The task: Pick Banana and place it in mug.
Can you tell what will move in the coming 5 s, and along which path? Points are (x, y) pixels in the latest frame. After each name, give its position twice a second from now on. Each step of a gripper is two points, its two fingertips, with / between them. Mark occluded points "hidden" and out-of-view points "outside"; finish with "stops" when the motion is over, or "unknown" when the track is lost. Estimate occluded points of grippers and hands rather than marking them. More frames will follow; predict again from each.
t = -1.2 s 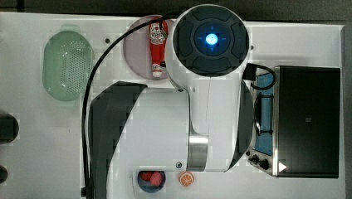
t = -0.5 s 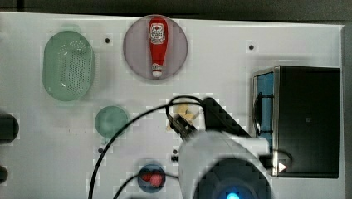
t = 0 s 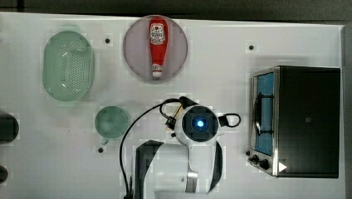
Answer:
yellow peeled banana: (182, 117) (182, 117) (182, 117) (182, 117) (185, 118) (188, 119) hidden hidden hidden hidden (114, 121)
gripper: (195, 140)/(173, 128) (196, 131)/(174, 125) (195, 120)/(175, 115) (183, 123)/(175, 122) (186, 123)/(177, 122) (196, 114)/(185, 111) (180, 124)/(167, 122) (125, 138)/(113, 134) (99, 131)/(89, 127) (113, 127)/(102, 122) (118, 129)/(99, 115)

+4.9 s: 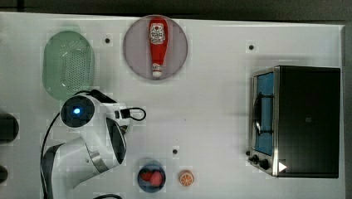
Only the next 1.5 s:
gripper: (117, 131)/(100, 120) (116, 124)/(95, 108) (140, 119)/(117, 96) (193, 126)/(173, 93)

